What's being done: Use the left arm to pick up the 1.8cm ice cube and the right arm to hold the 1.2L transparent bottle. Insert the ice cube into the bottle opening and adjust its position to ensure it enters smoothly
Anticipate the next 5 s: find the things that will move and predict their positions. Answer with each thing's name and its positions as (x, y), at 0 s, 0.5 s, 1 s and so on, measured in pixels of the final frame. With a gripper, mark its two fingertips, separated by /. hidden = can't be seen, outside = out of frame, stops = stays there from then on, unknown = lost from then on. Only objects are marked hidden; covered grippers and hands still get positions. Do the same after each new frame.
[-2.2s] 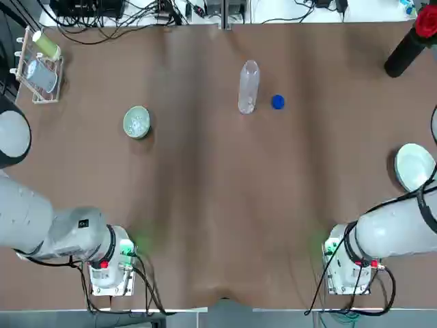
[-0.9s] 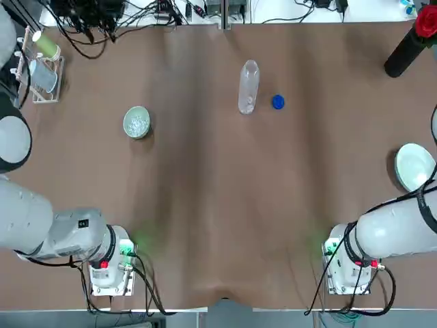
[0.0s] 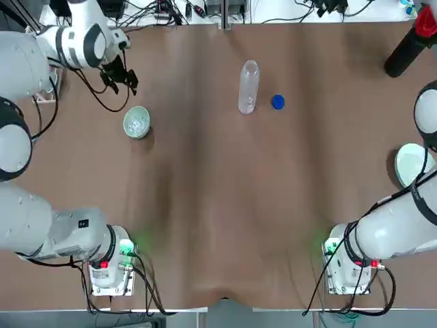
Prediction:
small clear ice cube: (137, 124) (137, 124) (137, 124) (137, 124) (137, 124) (137, 124) (136, 111) (139, 82) (160, 64) (194, 59) (217, 60)
left gripper: (117, 93)/(135, 94) (125, 109)/(141, 109) (130, 118)/(145, 120) (131, 121)/(144, 121) (132, 123)/(143, 123) (135, 124)/(139, 123) (133, 111)/(138, 111) (136, 81)/(141, 81) (157, 63)/(163, 63) (190, 58)/(196, 58) (213, 59)/(219, 58)
right gripper: (319, 16)/(316, 3) (302, 38)/(303, 25) (285, 68)/(283, 51) (272, 82)/(271, 62) (259, 95)/(260, 74) (254, 98)/(255, 77) (251, 100)/(253, 79) stops

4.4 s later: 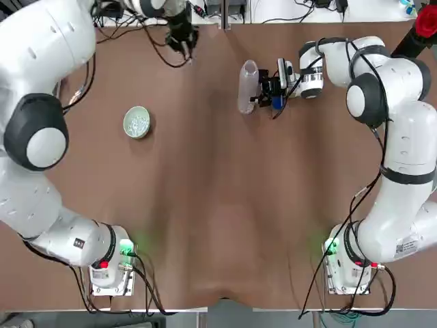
small clear ice cube: (189, 59) (212, 60) (235, 60) (249, 60) (249, 61) (249, 70) (246, 107) stops
left gripper: (186, 58)/(191, 58) (209, 59)/(215, 58) (232, 60)/(238, 59) (246, 60)/(252, 59) (247, 60)/(253, 59) (245, 61)/(254, 58) (238, 59)/(260, 51) (213, 52)/(236, 47) (175, 42)/(198, 38) (133, 33)/(156, 30) (102, 28)/(127, 29)
right gripper: (250, 99)/(252, 80) (250, 99)/(252, 79) (250, 98)/(252, 79) (250, 97)/(252, 78) (250, 97)/(252, 78) (250, 97)/(252, 78) (250, 97)/(252, 78) (252, 96)/(254, 76) (254, 95)/(256, 75) (255, 95)/(257, 74) (261, 92)/(261, 71)

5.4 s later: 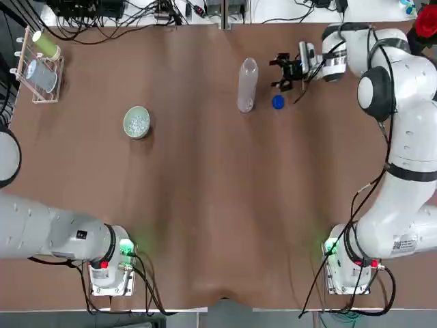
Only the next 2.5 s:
right gripper: (271, 85)/(270, 63) (298, 70)/(294, 53) (317, 50)/(315, 34) (336, 29)/(337, 15) (359, 10)/(358, 1) outside

